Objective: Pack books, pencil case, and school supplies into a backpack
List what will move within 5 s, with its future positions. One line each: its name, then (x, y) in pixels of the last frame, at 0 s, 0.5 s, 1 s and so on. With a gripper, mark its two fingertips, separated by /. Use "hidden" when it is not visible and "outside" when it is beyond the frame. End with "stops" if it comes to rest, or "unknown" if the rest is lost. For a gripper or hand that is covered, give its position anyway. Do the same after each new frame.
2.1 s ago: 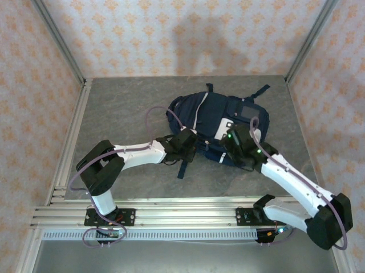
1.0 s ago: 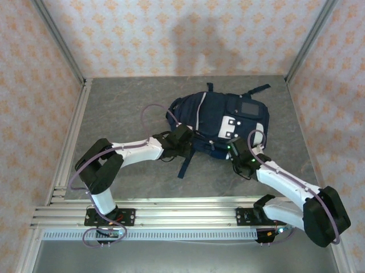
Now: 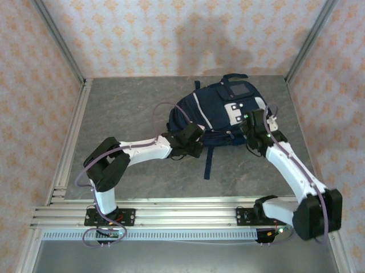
robot's left gripper: (202, 150)/(202, 150) (208, 157)/(208, 157) (208, 157)/(208, 157) (199, 155)/(199, 155) (191, 150)/(191, 150) (206, 152)/(206, 152) (216, 163)/(216, 163) (216, 163)/(216, 163) (212, 162)/(212, 162) (197, 156)/(197, 156) (197, 158)/(197, 158)
robot's right gripper: (238, 127)/(246, 135) (218, 148)/(225, 157) (215, 147)/(216, 148) (217, 149)/(217, 149) (223, 147)/(223, 147) (223, 132)/(231, 138) (231, 138)/(237, 145) (220, 147)/(224, 155) (220, 150)/(220, 150) (222, 150)/(222, 150) (226, 144)/(230, 147)

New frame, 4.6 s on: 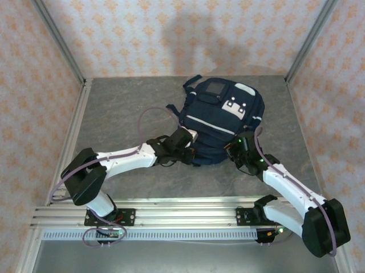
robot's left gripper: (195, 156)/(195, 156) (198, 158)/(198, 158) (220, 167)/(220, 167) (223, 168)/(223, 168) (215, 170)/(215, 170) (200, 162)/(200, 162) (209, 157)/(209, 157) (215, 159)/(215, 159) (215, 160)/(215, 160) (214, 160)/(214, 160) (206, 154)/(206, 154)
robot's right gripper: (223, 150)/(223, 150) (227, 141)/(234, 146) (236, 144)/(241, 151) (224, 157)/(228, 163) (225, 160)/(225, 160) (228, 158)/(228, 158) (246, 147)/(249, 150) (236, 145)/(242, 153) (218, 153)/(224, 163) (223, 157)/(223, 157) (226, 156)/(226, 156)

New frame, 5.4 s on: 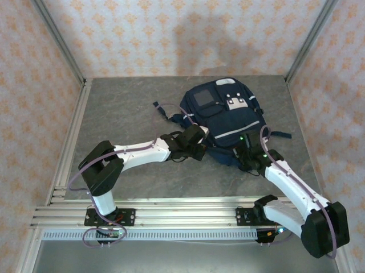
navy blue backpack: (224, 121) (225, 120) (226, 119) (224, 119) (216, 121) (205, 126) (195, 131) (192, 132) stops
robot's left gripper: (205, 152)/(205, 152) (208, 146)/(208, 146) (204, 142)/(204, 142) (193, 141)/(198, 142) (168, 128)/(182, 130) (149, 135)/(162, 135) (144, 136)/(158, 136) (142, 137)/(161, 138) (142, 138)/(162, 139) (133, 131)/(155, 132) (119, 122)/(141, 125)
robot's right gripper: (233, 153)/(233, 153) (243, 150)/(243, 150) (244, 150)/(244, 150) (232, 150)/(232, 150) (202, 155)/(202, 155) (177, 158)/(177, 158) (177, 171)/(182, 171) (185, 154)/(193, 150) (208, 150)/(217, 151) (215, 135)/(235, 134) (224, 126)/(246, 116)

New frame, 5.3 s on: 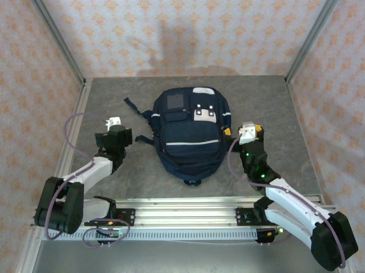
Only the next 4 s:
robot's left gripper: (107, 130)/(128, 130) (109, 132)/(129, 131) (111, 128)/(131, 127) (115, 124)/(135, 124) stops
robot's right gripper: (225, 132)/(246, 123) (224, 134)/(244, 125) (243, 128)/(265, 127) (241, 137)/(261, 136) (241, 124)/(260, 123) stops

